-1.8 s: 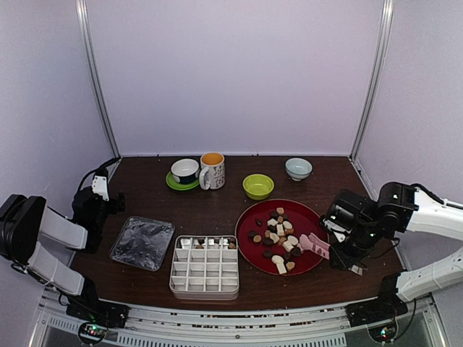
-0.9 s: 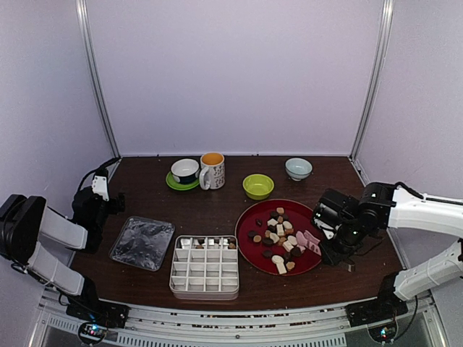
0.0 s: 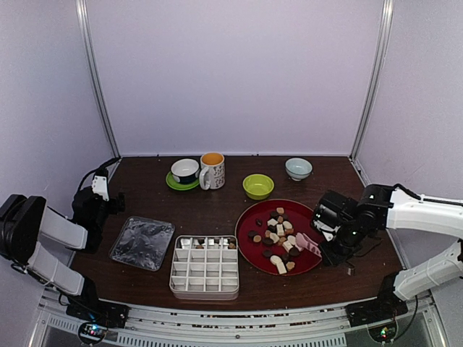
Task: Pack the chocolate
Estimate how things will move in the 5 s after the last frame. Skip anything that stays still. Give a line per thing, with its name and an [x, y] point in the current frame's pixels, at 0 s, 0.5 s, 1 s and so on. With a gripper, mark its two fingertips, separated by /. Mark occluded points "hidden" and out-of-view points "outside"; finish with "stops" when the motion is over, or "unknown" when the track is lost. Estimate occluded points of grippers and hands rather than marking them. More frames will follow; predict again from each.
pink-tipped tongs: [320, 252] [307, 236] [275, 238] [243, 239] [211, 241] [209, 245] [221, 243] [242, 236] [280, 233] [298, 228] [309, 223]
white chocolate piece: [299, 246] hidden hidden hidden hidden [185, 244] stops
robot's right gripper: [325, 263]/[330, 261] [309, 249]/[313, 247] [254, 250]/[258, 248] [218, 256]/[221, 253] [212, 254]/[217, 251] [211, 259]/[217, 255] [209, 258]/[216, 252] [232, 241]/[239, 236] [283, 247]/[289, 242] [304, 236]/[311, 232] [309, 234]/[316, 231]

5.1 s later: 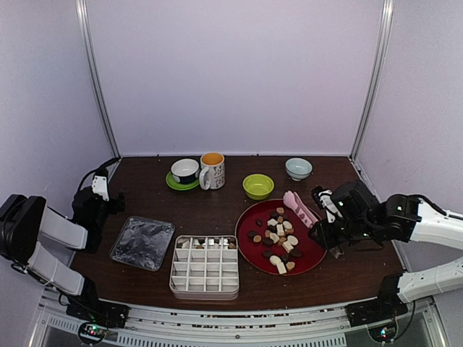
pink-tipped tongs: [311, 222] [317, 228] [323, 233] [324, 236] [325, 238] [328, 243] [332, 247] [330, 250] [327, 254] [316, 264] [314, 272]
robot's right gripper: [310, 234]/[316, 231] [318, 241]/[324, 238] [323, 245]/[330, 243] [322, 245]/[329, 243] [323, 248]/[330, 246] [331, 258]/[338, 255] [332, 260]/[339, 257] [333, 265]/[341, 262] [330, 269]/[339, 264] [326, 268]/[335, 262] [318, 273]/[333, 262]

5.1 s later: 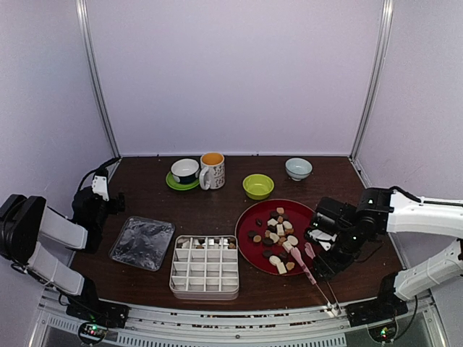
pink-tipped tongs: [314, 273] [314, 273] [314, 273] [315, 271] [317, 269] [318, 261] [321, 246] [323, 241] [326, 233] stops
robot's right gripper: [317, 279]/[333, 267] [315, 291]/[332, 282] [314, 295]/[326, 289] [316, 287]/[323, 284] [318, 284]/[325, 281] [317, 276]/[325, 273] [321, 259]/[329, 256] [323, 256]/[331, 253] [326, 247]/[334, 244] [328, 247]/[335, 243] [329, 252]/[336, 248]

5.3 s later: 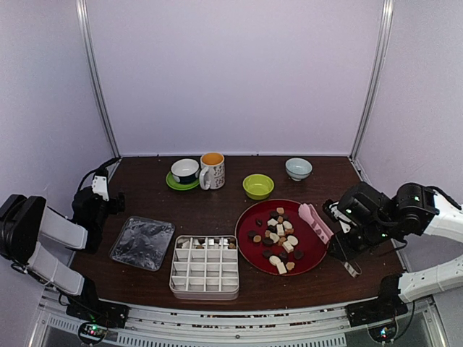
pink-tipped tongs: [328, 236] [326, 244] [324, 250] [325, 252] [324, 253] [321, 259] [323, 260] [321, 262] [317, 259] [306, 248] [287, 244]
robot's right gripper: [329, 252]/[336, 248] [329, 261]/[336, 257] [327, 265]/[333, 261] [328, 267]/[335, 263] [328, 268]/[334, 264] [328, 275]/[335, 270] [329, 274]/[336, 268] [326, 276]/[334, 269] [326, 274]/[331, 269] [320, 259]/[326, 255] [280, 260]/[284, 256]

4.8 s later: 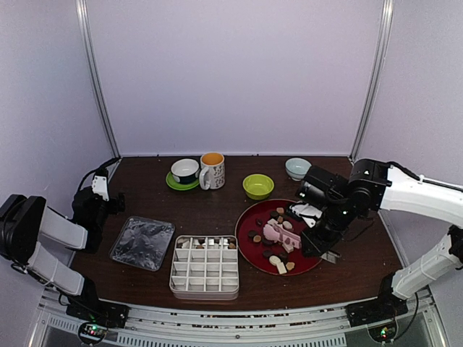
pink-tipped tongs: [297, 241] [276, 247] [256, 252] [245, 253] [277, 236] [295, 225] [300, 224] [303, 224] [299, 226] [296, 225] [294, 223]
robot's right gripper: [304, 255]/[309, 252] [261, 266]/[266, 262] [248, 269]/[254, 264] [246, 267]/[252, 261] [277, 248]/[283, 244] [295, 237]/[301, 234] [301, 224]/[307, 222] [303, 241]/[310, 239] [305, 239]/[312, 237] [292, 231]/[302, 229] [295, 229]/[305, 227]

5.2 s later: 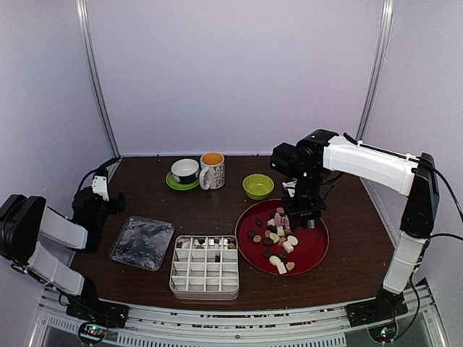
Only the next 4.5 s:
pink-tipped tongs: [293, 221] [293, 222] [294, 221] [285, 228] [275, 237] [278, 239] [296, 235] [304, 235] stops
robot's right gripper: [294, 229]/[303, 227] [293, 236]/[302, 234] [292, 233]/[299, 231] [293, 235]/[299, 234] [281, 247]/[286, 245] [286, 243]/[292, 241] [310, 245]/[318, 244] [303, 248]/[313, 246] [300, 246]/[313, 244] [304, 244]/[311, 242]

